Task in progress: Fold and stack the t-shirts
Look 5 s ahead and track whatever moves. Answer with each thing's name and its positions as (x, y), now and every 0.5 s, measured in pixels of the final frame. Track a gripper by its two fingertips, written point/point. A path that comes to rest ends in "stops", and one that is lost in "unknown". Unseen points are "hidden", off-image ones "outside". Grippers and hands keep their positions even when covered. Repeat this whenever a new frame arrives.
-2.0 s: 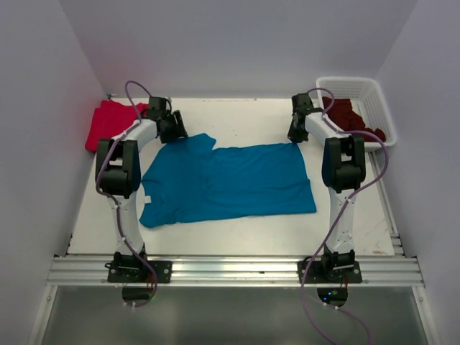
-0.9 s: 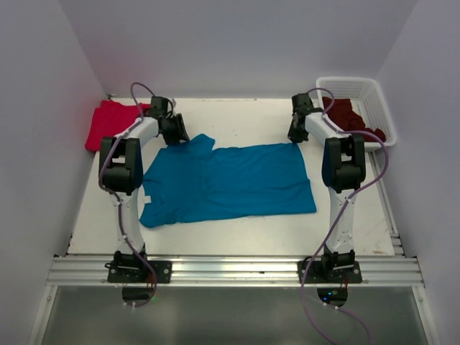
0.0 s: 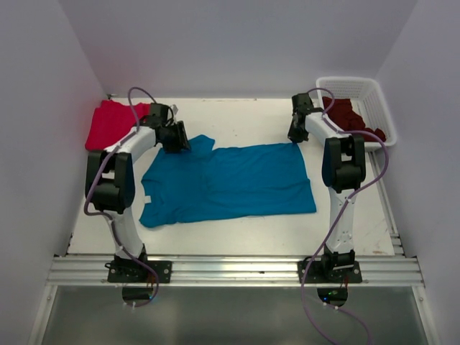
teal t-shirt: (223, 182) (223, 182) (223, 182) (223, 182) (223, 181) (224, 182) (225, 185) (225, 191) stops
robot's left gripper: (181, 151)/(191, 148) (183, 133)/(193, 131) (184, 144)/(194, 142) (189, 145)/(189, 145) (188, 142)/(188, 142) (185, 135)/(185, 135) (179, 157)/(179, 157) (174, 167)/(174, 167) (171, 179)/(176, 178) (162, 162)/(184, 159) (182, 170)/(194, 168)
robot's right gripper: (295, 142)/(295, 142) (295, 142)/(295, 142) (295, 142)/(295, 142) (295, 142)/(295, 142) (296, 143)/(296, 143) (300, 139)/(300, 139) (305, 148)/(305, 148) (306, 158)/(306, 158) (303, 166)/(308, 167) (304, 160)/(310, 161) (300, 163)/(300, 163)

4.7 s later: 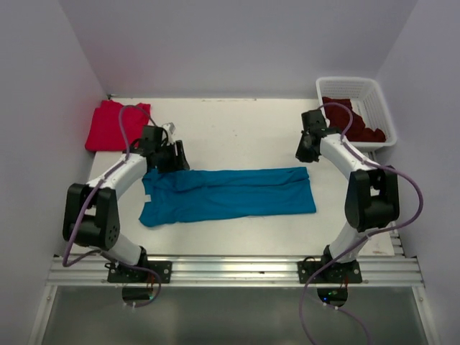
robot's left gripper: (176, 169)/(189, 167) (184, 170)/(194, 168) (181, 179)/(193, 177) (177, 191)/(189, 189) (180, 196)/(192, 195) (190, 178)/(190, 178) (191, 185)/(191, 185) (177, 190)/(191, 188) (180, 188)/(190, 187) (187, 194)/(188, 194) (190, 207)/(198, 206)
robot's right gripper: (302, 160)/(302, 160) (299, 164)/(299, 164) (306, 177)/(306, 177) (309, 185)/(309, 185) stops

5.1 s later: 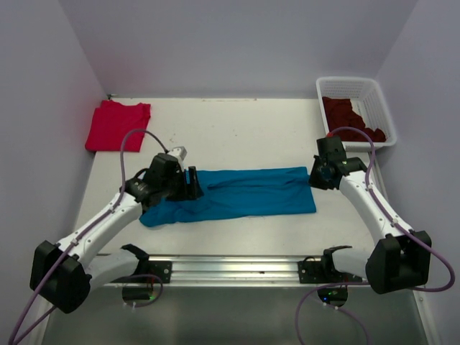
teal t-shirt: (225, 195) (225, 195) (225, 195) (225, 195) (225, 195) (225, 196) (226, 195) (232, 187) (238, 180) (244, 168) (247, 161)
robot's left gripper: (185, 195)/(202, 194) (189, 192)/(198, 192) (190, 196)/(192, 196) (188, 191)/(188, 191) (177, 200)/(177, 200) (157, 219)/(180, 210) (173, 193)/(192, 189) (173, 190)/(177, 189) (186, 171)/(188, 170) (208, 132)/(209, 131) (211, 129)/(213, 129)
robot's right gripper: (313, 185)/(313, 185) (314, 184)/(314, 184) (314, 184)/(314, 184) (314, 184)/(314, 184) (314, 184)/(314, 184) (312, 184)/(312, 184) (312, 183)/(312, 183) (306, 181)/(306, 181) (304, 173)/(304, 173) (305, 171)/(305, 171) (298, 176)/(306, 178)

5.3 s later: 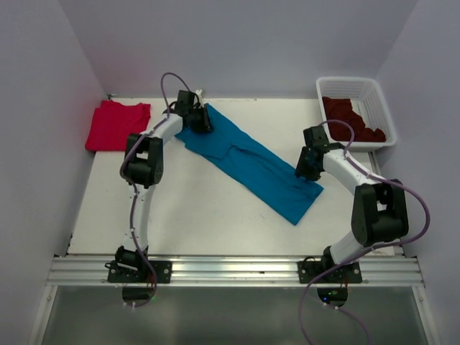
teal t-shirt: (247, 161) (247, 161) (246, 162) (246, 162) (246, 163) (245, 167) (245, 175) (245, 180) (244, 184) stops
robot's left gripper: (211, 131)/(213, 130) (211, 131)/(213, 131) (210, 131)/(212, 131) (210, 132)/(212, 132) (210, 132)/(212, 132) (211, 132)/(212, 131) (222, 128)/(224, 127) (228, 128)/(229, 127) (209, 122)/(219, 119) (199, 148)/(215, 144) (212, 137)/(212, 137)
robot's right gripper: (298, 176)/(305, 178) (302, 185)/(302, 185) (305, 183)/(305, 183) (298, 195)/(306, 198) (302, 192)/(302, 192) (292, 200)/(292, 200) (275, 233)/(275, 233) (265, 244)/(265, 244) (253, 223)/(253, 223) stops

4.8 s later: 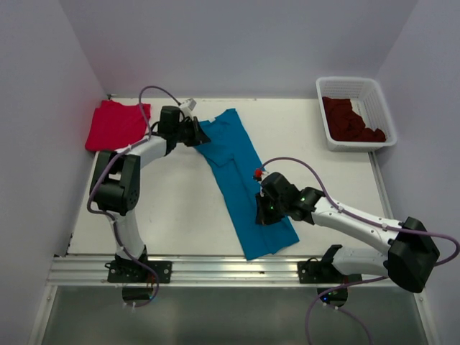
teal t-shirt: (244, 184) (247, 184) (252, 174) (249, 168) stops
robot's left gripper: (210, 140)/(210, 140) (217, 141)/(217, 141) (232, 128)/(232, 128) (220, 115)/(221, 114) (206, 157)/(222, 160) (205, 220)/(214, 220) (216, 233)/(222, 232) (222, 240)/(227, 237) (233, 229)/(239, 227) (234, 229)/(239, 227) (236, 230)/(236, 230)
robot's right gripper: (256, 221)/(256, 221) (256, 219)/(256, 219) (258, 217)/(258, 217) (262, 218)/(262, 218) (258, 206)/(274, 203) (280, 206)/(295, 210) (275, 222)/(288, 228) (276, 221)/(287, 226) (277, 221)/(286, 226) (278, 227)/(286, 231) (281, 230)/(281, 230)

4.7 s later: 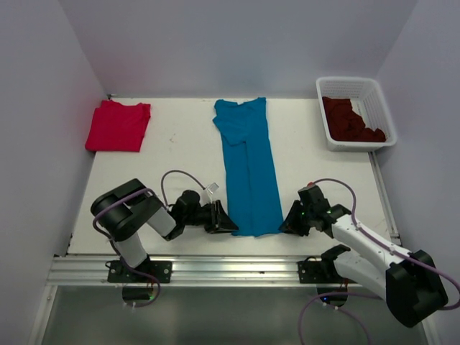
teal t-shirt: (249, 167) (249, 166) (248, 161) (246, 155) (245, 149) (244, 147) stops
robot's left gripper: (234, 229)/(238, 228) (236, 230)/(236, 230) (242, 212)/(242, 212) (228, 201)/(228, 201) (227, 166)/(227, 166) (215, 127)/(229, 125) (211, 186)/(226, 187) (216, 190)/(228, 193) (221, 190)/(227, 193) (218, 188)/(227, 188) (216, 184)/(226, 184)
robot's right gripper: (280, 229)/(284, 231) (282, 230)/(282, 230) (279, 213)/(279, 213) (276, 196)/(276, 196) (268, 167)/(268, 167) (262, 141)/(279, 145) (272, 176)/(288, 179) (265, 185)/(279, 190) (260, 185)/(272, 190) stops

